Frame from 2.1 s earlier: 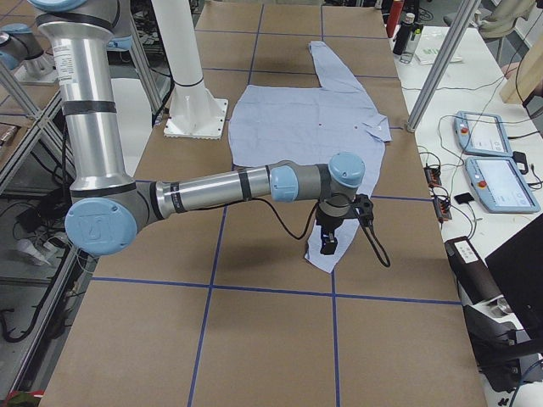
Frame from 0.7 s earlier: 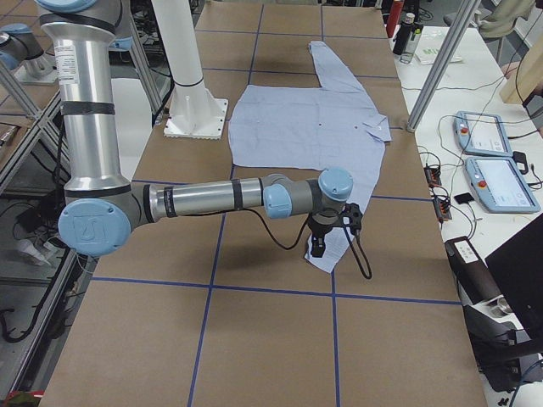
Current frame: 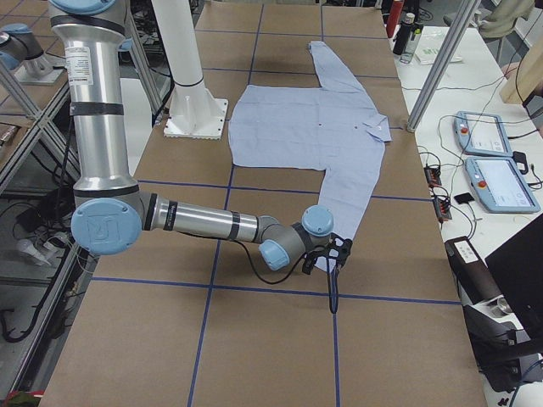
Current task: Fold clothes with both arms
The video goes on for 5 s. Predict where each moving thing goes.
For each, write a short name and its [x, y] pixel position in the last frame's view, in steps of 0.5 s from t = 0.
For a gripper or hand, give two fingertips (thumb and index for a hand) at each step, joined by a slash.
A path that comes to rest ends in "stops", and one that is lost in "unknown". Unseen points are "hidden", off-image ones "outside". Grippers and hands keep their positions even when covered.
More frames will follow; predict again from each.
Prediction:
light blue shirt: [315, 134] [315, 134] [315, 134] [315, 134] [315, 133] [315, 133] [313, 128] [312, 126] stops
robot's right gripper: [320, 245]/[310, 268] [318, 243]/[306, 264] [318, 244]/[307, 263] [317, 246]/[308, 262] [314, 249]/[314, 249] [325, 217]/[325, 217] [342, 149]/[342, 149] [338, 113]/[338, 113] [341, 98]/[341, 98] [337, 95]/[337, 96] [336, 91]/[333, 97]

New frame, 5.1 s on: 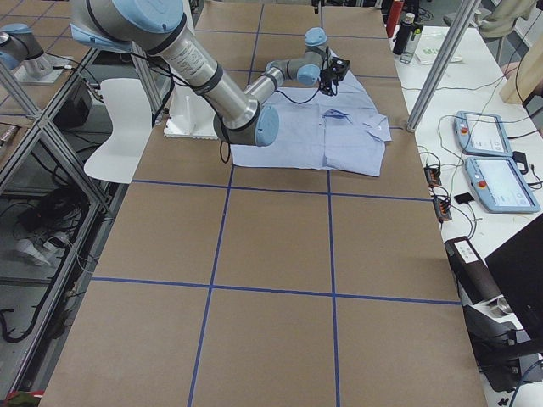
robot's left gripper: [323, 7]/[317, 13] [324, 20]/[320, 26] [317, 29]/[318, 34] [311, 37]/[314, 40] [310, 41]/[312, 43] [310, 43]/[311, 44] [310, 44]/[311, 45] [312, 45]/[312, 45] [314, 55]/[314, 55] [323, 76]/[323, 76] [332, 95]/[332, 95]
robot's right gripper: [336, 87]/[331, 95] [334, 79]/[324, 95] [326, 94]/[316, 110] [325, 97]/[315, 113] [324, 99]/[314, 115] [324, 98]/[313, 114] [323, 98]/[313, 114] [326, 97]/[315, 113] [337, 108]/[325, 125] [343, 119]/[331, 137] [348, 126]/[336, 144]

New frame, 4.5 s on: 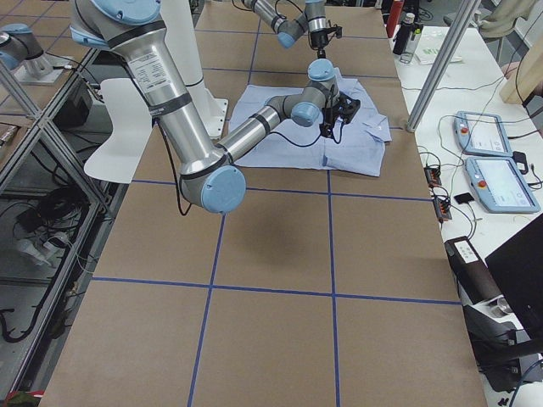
robot's left gripper: [324, 78]/[324, 78] [332, 97]/[332, 97] [335, 112]/[335, 112] [330, 118]/[329, 118] [329, 110]/[325, 113] [314, 82]/[309, 83] [303, 64]/[299, 65] [301, 60]/[298, 61] stops
robot's right gripper: [343, 120]/[332, 137] [349, 126]/[336, 144] [348, 132]/[336, 150] [347, 136]/[334, 154] [343, 137]/[330, 155] [312, 133]/[300, 149] [267, 140]/[255, 155] [246, 152]/[234, 166] [244, 155]/[233, 167] [244, 156]/[234, 166] [241, 159]/[236, 165]

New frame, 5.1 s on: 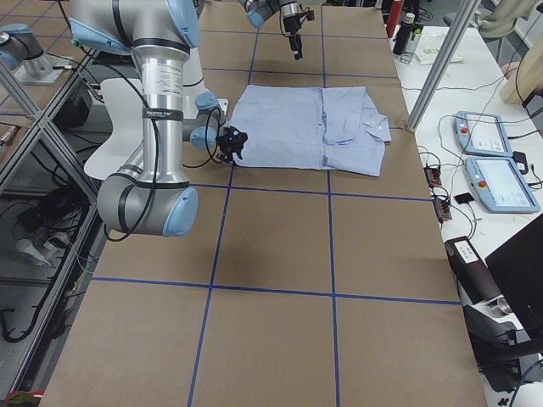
green-handled reacher stick: hidden hidden hidden hidden hidden hidden hidden hidden [30, 341] [41, 322] [56, 296]
robot's left gripper: [301, 59]/[298, 61] [300, 62]/[299, 64] [284, 68]/[285, 70] [262, 77]/[264, 81] [253, 81]/[256, 87] [249, 84]/[252, 89] [249, 84]/[251, 89] [249, 84]/[251, 88] [250, 86]/[250, 86] [249, 79]/[249, 79] [261, 67]/[261, 67]
robot's right gripper: [241, 159]/[236, 165] [237, 162]/[236, 163] [235, 157]/[235, 157] [235, 156]/[235, 157] [235, 157]/[235, 157] [235, 157]/[235, 157] [235, 157]/[235, 157] [235, 158]/[235, 158] [235, 159]/[235, 159] [237, 155]/[236, 156] [256, 143]/[256, 143]

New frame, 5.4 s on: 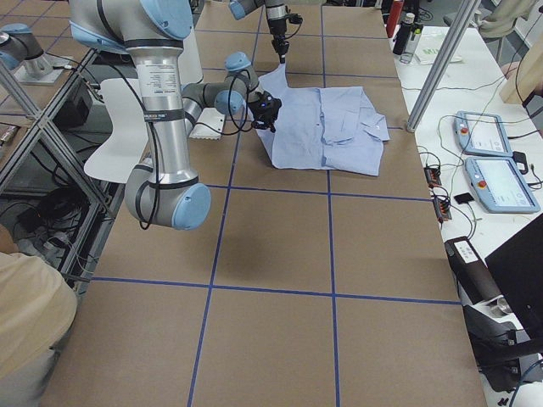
light blue shirt: [322, 126] [330, 126] [335, 127] [339, 128] stops
green-handled reacher stick: [68, 276] hidden hidden hidden hidden hidden [70, 242] [80, 221] [92, 210] [105, 201] [113, 195]
hand on the left: outside outside outside outside outside outside outside [61, 192]/[56, 198] [78, 181]/[74, 187] [99, 168]/[95, 174] [111, 160]/[108, 166]
hand on the right: outside outside outside outside [38, 255]/[30, 261] [66, 237]/[63, 243] [93, 218]/[96, 224] [104, 203]/[107, 209] [106, 192]/[110, 199] [108, 182]/[112, 189] [107, 172]/[111, 180]
robot's left gripper: [282, 64]/[282, 64] [301, 55]/[301, 55] [315, 57]/[315, 57] [330, 63]/[330, 63] [343, 69]/[343, 69] [353, 75]/[353, 75] [358, 80]/[358, 80] [357, 78]/[364, 79] [355, 68]/[361, 68] [349, 63]/[355, 63] [348, 62]/[354, 62]
robot's right gripper: [274, 132]/[273, 132] [300, 126]/[300, 126] [317, 128]/[317, 128] [338, 132]/[338, 132] [359, 140]/[359, 140] [364, 152]/[364, 152] [365, 161]/[365, 161] [375, 156]/[369, 161] [371, 140]/[355, 153] [325, 152]/[310, 165] [310, 158]/[296, 170]

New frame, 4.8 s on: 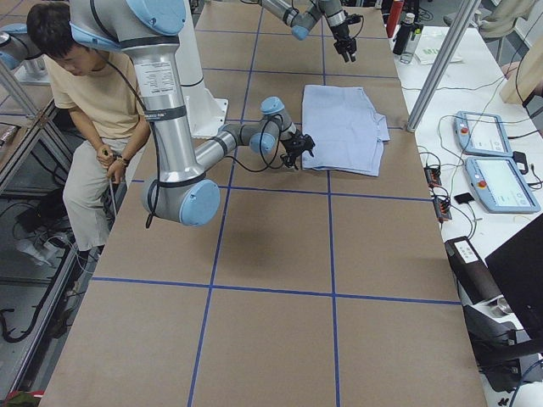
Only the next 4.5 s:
light blue shirt: [342, 130] [342, 130] [342, 130] [341, 130] [339, 130] [321, 134] [290, 140] [271, 143] stops
green-handled reacher stick: [113, 195] [112, 195] [111, 195] [111, 192] [110, 185] [110, 180] [108, 177] [108, 175] stops
hand on the left: [112, 159]/[109, 166] [110, 160]/[106, 167] [108, 161]/[103, 167] [106, 158]/[101, 163] [104, 152]/[99, 156] [102, 148]/[97, 152] [99, 146]/[94, 150] [100, 140]/[95, 145] [107, 129]/[104, 135] [115, 118]/[114, 124]
hand on the right: [109, 176]/[114, 183] [103, 165]/[105, 173] [97, 155]/[96, 163] [93, 147]/[91, 155] [92, 140]/[89, 149] [89, 136]/[87, 145] [87, 135]/[84, 143] [88, 134]/[85, 142] [93, 134]/[92, 142] [99, 133]/[98, 142]
robot's left gripper: [348, 62]/[354, 62] [347, 62]/[354, 62] [347, 62]/[353, 62] [347, 62]/[353, 62] [347, 62]/[353, 62] [347, 60]/[353, 60] [342, 60]/[348, 59] [317, 71]/[324, 71] [295, 86]/[301, 88] [288, 91]/[294, 93]
robot's right gripper: [313, 157]/[298, 169] [308, 159]/[295, 170] [308, 161]/[299, 169] [306, 165]/[306, 166] [306, 160]/[306, 160] [271, 145]/[271, 145] [212, 140]/[212, 140] [213, 128]/[202, 134] [268, 113]/[252, 125] [286, 114]/[271, 127]

